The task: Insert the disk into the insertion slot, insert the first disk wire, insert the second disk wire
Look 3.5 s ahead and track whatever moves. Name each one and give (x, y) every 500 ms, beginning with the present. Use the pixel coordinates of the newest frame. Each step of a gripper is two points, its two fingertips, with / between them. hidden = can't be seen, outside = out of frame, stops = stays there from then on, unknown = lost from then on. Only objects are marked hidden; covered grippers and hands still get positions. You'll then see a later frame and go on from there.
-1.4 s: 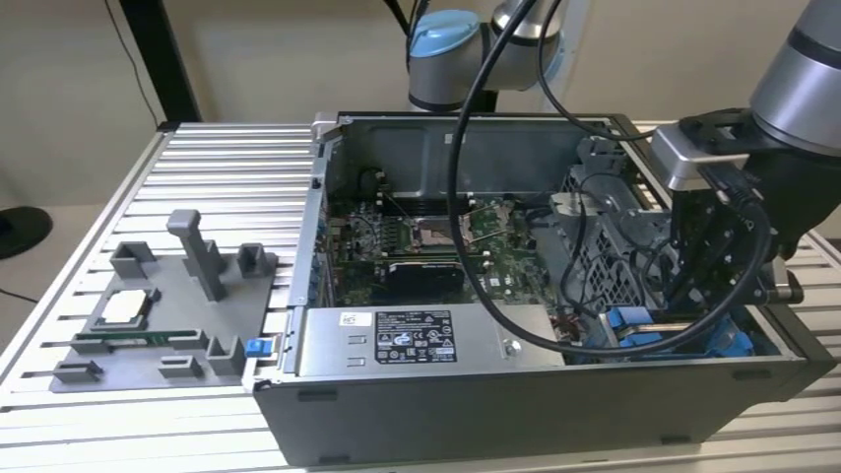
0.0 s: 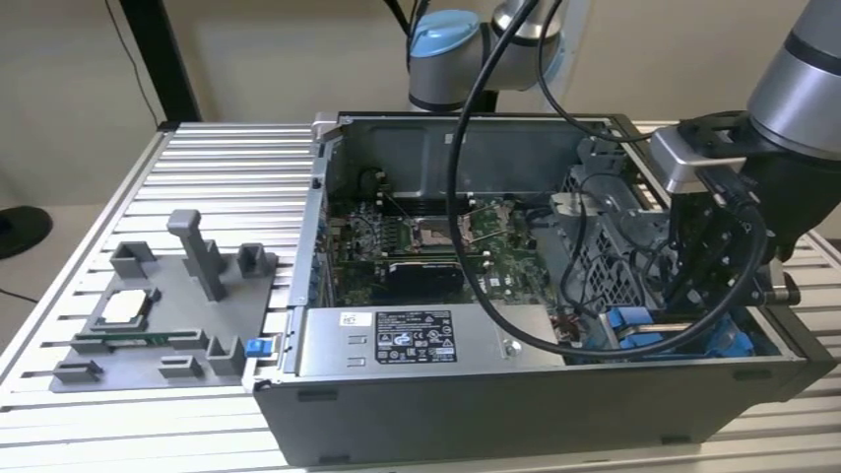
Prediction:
gripper: (678, 302)/(678, 302) (677, 304)/(677, 304) (674, 308)/(674, 308) (659, 264)/(704, 341) (668, 250)/(717, 327) (681, 230)/(734, 308) (683, 230)/(736, 307) (696, 229)/(752, 307)

